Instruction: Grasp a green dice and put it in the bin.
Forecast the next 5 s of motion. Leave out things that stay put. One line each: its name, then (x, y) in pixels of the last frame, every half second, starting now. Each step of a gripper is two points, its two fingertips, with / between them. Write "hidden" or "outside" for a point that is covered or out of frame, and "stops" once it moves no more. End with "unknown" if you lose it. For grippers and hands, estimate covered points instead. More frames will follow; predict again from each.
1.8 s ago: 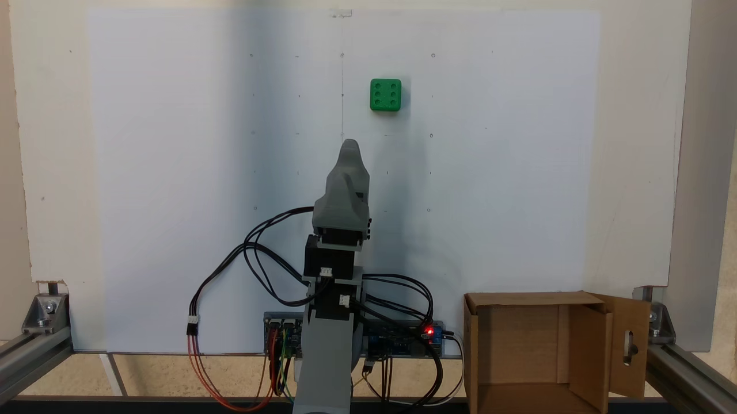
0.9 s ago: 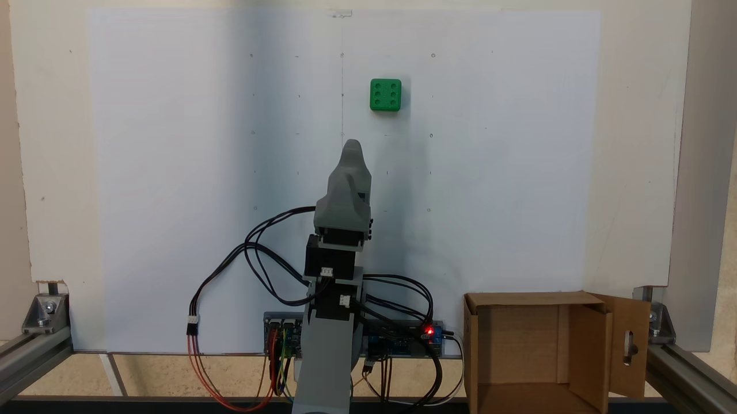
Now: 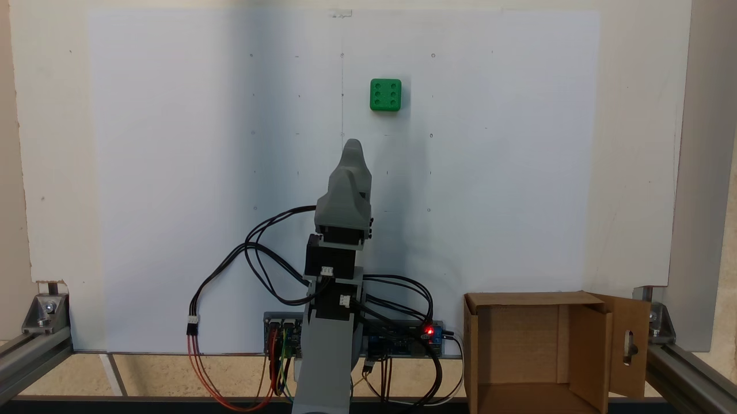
gripper: (331, 226)/(342, 184) (331, 222)/(342, 182) (336, 197)/(346, 168) (360, 125)/(364, 131) (372, 95)/(371, 124) (387, 78)/(379, 129) (398, 22)/(394, 80) (387, 13)/(386, 70) (388, 8)/(388, 63) (389, 4)/(389, 58) (389, 3)/(389, 56)

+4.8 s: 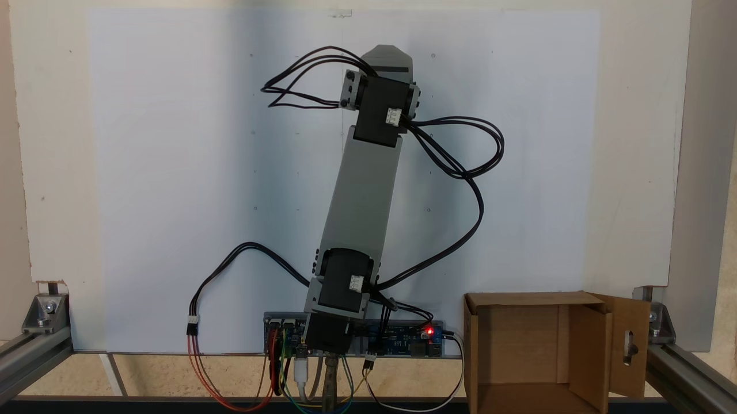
green dice: hidden hidden hidden hidden hidden hidden hidden (554, 312) (543, 357) (526, 347) hidden
gripper: outside/(390, 51) (388, 11)/(387, 62) (388, 15)/(388, 64) (395, 17)/(394, 64) (398, 30)/(396, 61) (395, 29)/(395, 53) (460, 67)/(451, 93) (648, 316)/(621, 320) (607, 375)/(583, 376) (626, 374)/(582, 375) (700, 220)/(639, 221)

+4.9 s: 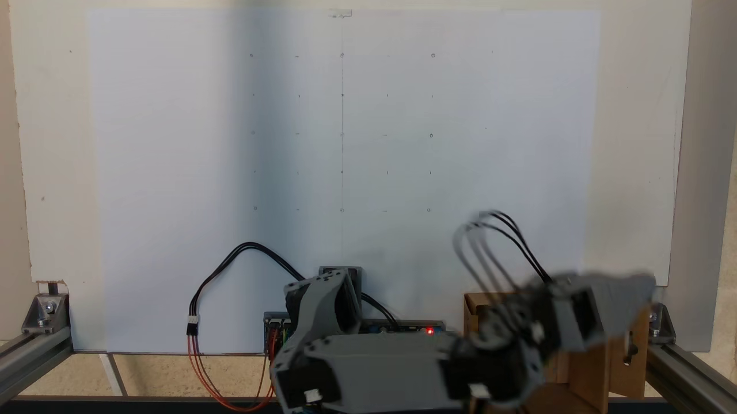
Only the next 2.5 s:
gripper: (724, 287)/(660, 282) (398, 62)/(390, 96) (353, 93)/(355, 111) (340, 123)/(345, 117) (336, 187)/(342, 158) (332, 220)/(339, 180)

